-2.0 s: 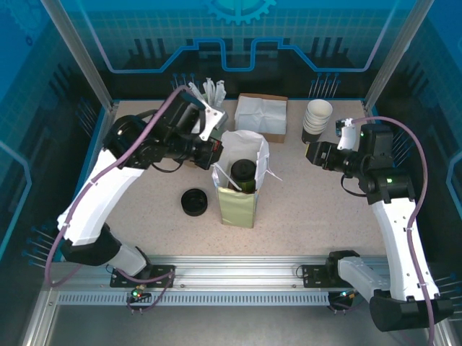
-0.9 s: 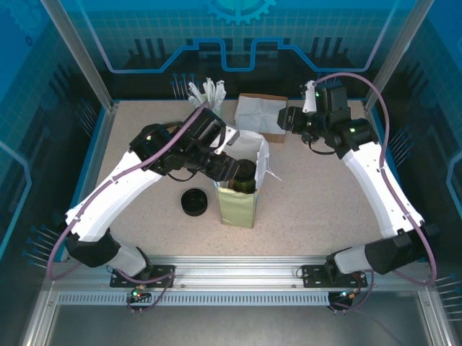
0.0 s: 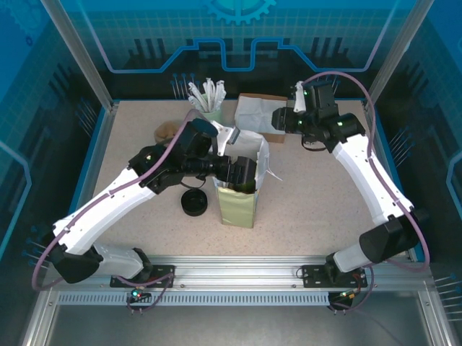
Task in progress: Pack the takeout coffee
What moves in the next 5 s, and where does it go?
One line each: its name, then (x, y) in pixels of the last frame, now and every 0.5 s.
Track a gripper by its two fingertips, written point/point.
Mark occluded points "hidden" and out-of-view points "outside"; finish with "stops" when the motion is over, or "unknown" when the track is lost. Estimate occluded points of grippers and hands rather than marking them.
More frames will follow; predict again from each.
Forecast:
white napkin: (261, 115) (261, 115) (261, 115) (261, 115) (261, 115) (261, 115) (261, 115) (261, 115) (259, 115) (257, 99) (254, 105)
robot's left gripper: (231, 162)/(254, 168) (232, 153)/(255, 157) (220, 147)/(245, 154) (193, 143)/(219, 146) (189, 149)/(215, 152) (186, 150)/(213, 153) (185, 151)/(211, 153) (183, 152)/(210, 154) (183, 153)/(209, 156) (183, 155)/(210, 157) (183, 158)/(210, 160)
robot's right gripper: (275, 119)/(286, 120) (286, 129)/(296, 130) (283, 122)/(293, 123) (269, 104)/(280, 105) (256, 100)/(269, 100) (255, 112)/(268, 112) (257, 119)/(268, 119) (260, 119)/(264, 119) (263, 119)/(263, 119) (265, 97)/(265, 97) (274, 68)/(274, 68)

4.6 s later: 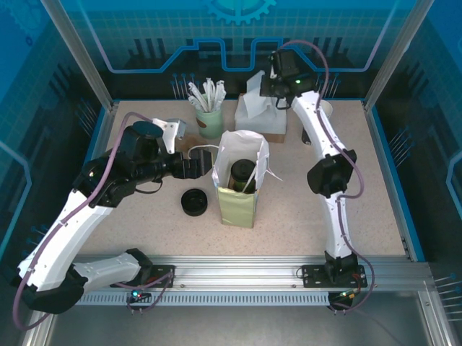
white napkin: (256, 95) (253, 107) (250, 119) (245, 132) (239, 147) (234, 159) (237, 165) (238, 170) (236, 175) stops
robot's left gripper: (183, 155)/(210, 158) (184, 158)/(210, 160) (183, 157)/(209, 159) (177, 156)/(204, 158) (173, 159)/(200, 162) (172, 160)/(200, 163) (172, 160)/(200, 163) (173, 162)/(200, 165) (173, 163)/(200, 165) (157, 156)/(186, 156) (139, 164)/(169, 160)
robot's right gripper: (267, 87)/(267, 87) (276, 67)/(276, 67) (277, 87)/(277, 87) (250, 134)/(250, 134) (242, 148)/(242, 148) (249, 162)/(249, 162) (251, 171)/(251, 171) (246, 165)/(252, 164) (241, 150)/(250, 149) (271, 132)/(293, 132) (321, 168)/(352, 171)

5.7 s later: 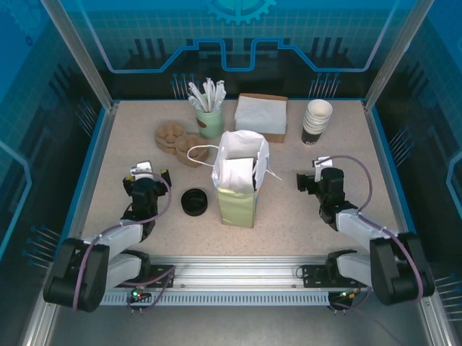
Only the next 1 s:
robot's left gripper: (134, 176)/(160, 171) (142, 167)/(167, 164) (147, 161)/(172, 160)
robot's right gripper: (303, 173)/(329, 171) (294, 169)/(318, 164) (297, 162)/(321, 158)

